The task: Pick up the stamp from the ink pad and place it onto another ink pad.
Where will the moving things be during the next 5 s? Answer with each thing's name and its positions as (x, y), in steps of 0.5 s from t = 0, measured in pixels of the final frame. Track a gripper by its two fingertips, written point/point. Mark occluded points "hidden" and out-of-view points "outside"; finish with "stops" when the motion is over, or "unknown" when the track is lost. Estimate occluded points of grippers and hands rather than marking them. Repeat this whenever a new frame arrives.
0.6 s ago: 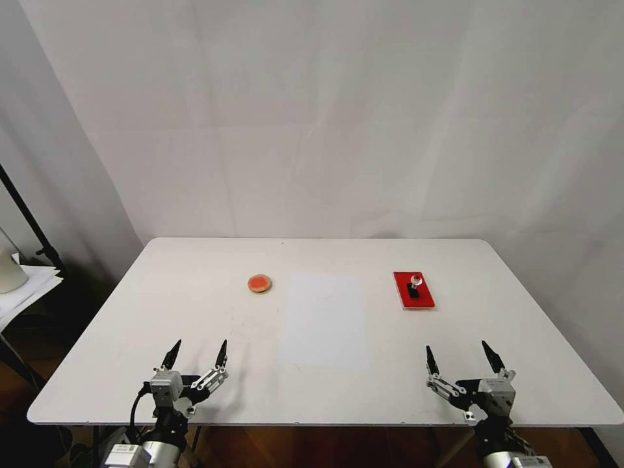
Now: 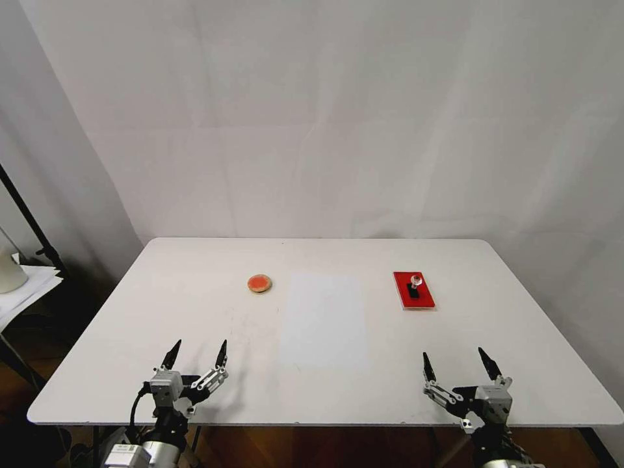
black stamp with clear knob: (414, 288) (414, 288) (414, 288) (414, 288) (414, 288) (417, 288) (385, 279) (337, 272) (323, 287) (321, 280) (299, 279)
robot's right gripper: (482, 348)/(428, 351) (484, 351)/(430, 353) (469, 299)/(425, 303) (433, 277)/(397, 279) (431, 281)/(405, 280) (421, 281)/(414, 281) (415, 273)/(411, 273) (331, 266)/(327, 267) (320, 284)/(316, 285) (322, 267)/(319, 268) (257, 262)/(253, 265)

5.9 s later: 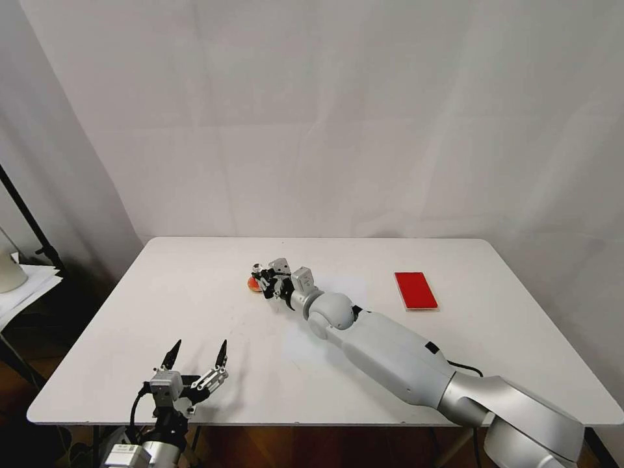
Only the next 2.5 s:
robot's right gripper: (257, 268)/(254, 270) (257, 270)/(253, 273) (263, 263)/(241, 277) (289, 267)/(261, 292) (368, 269)/(334, 293) (474, 309)/(424, 318)

